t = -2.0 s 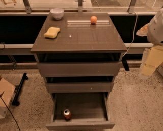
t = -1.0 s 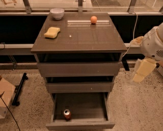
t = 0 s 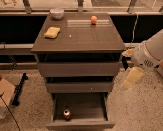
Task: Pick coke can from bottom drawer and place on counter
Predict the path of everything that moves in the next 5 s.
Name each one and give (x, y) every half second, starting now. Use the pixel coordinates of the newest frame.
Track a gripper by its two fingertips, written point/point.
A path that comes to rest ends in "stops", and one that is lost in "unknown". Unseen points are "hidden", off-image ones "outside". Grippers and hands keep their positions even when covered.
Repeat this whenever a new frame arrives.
robot gripper: (122, 89)/(122, 54) (108, 94)/(110, 62) (104, 96)/(107, 64) (101, 97)/(105, 65) (93, 100)/(99, 71) (88, 102)/(95, 76) (86, 103)/(93, 77) (83, 106)/(91, 81) (80, 107)/(88, 83) (79, 107)/(87, 84) (77, 108)/(86, 85)

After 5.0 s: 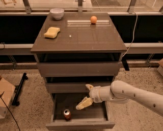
robot gripper: (77, 108)/(86, 85) (72, 111)/(83, 89) (67, 115)/(79, 95) (65, 116)/(77, 98) (64, 117)/(77, 98) (63, 118)/(75, 100) (61, 118)/(74, 102) (61, 118)/(73, 103) (60, 118)/(73, 105) (59, 118)/(71, 106) (60, 116)/(67, 109)

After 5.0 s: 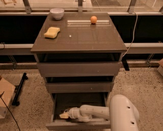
robot gripper: (60, 116)/(67, 109) (61, 115)/(66, 110) (61, 115)/(65, 110) (61, 115)/(65, 110) (61, 115)/(65, 110) (61, 115)/(65, 110) (61, 115)/(65, 110) (60, 117)/(69, 108) (58, 119)/(73, 106) (59, 118)/(72, 107) (61, 115)/(66, 110)

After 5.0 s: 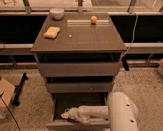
red coke can: (68, 114) (68, 114) (68, 115) (68, 115) (69, 114) (69, 111) (69, 107) (67, 104) (64, 101) (59, 95) (56, 92)
robot gripper: (61, 115)/(66, 110) (63, 114)/(66, 110) (63, 115)/(66, 109) (63, 116)/(67, 109) (64, 115)/(68, 107) (64, 113)/(68, 104) (64, 110)/(67, 101) (63, 108)/(66, 98) (60, 105)/(62, 94) (55, 100)/(57, 88) (52, 97)/(54, 84)

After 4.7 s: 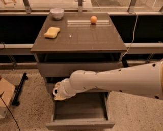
red coke can: (58, 93) (55, 91) (53, 90) (52, 87) (56, 80) (60, 73) (62, 65) (64, 59) (66, 54) (67, 47) (69, 39)
robot gripper: (54, 98)/(56, 85) (52, 97)/(53, 84) (49, 96)/(51, 82) (47, 94)/(48, 80) (51, 88)/(52, 73) (54, 80)/(55, 65) (57, 72)/(58, 57) (58, 66)/(60, 52) (60, 61)/(61, 46) (61, 52)/(63, 39) (63, 44)/(65, 31)

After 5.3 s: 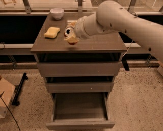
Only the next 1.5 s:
red coke can: (71, 36) (73, 33) (76, 33) (78, 33)
robot gripper: (64, 39)/(67, 27) (66, 36)/(70, 24) (69, 34)/(74, 24) (71, 34)/(76, 24)

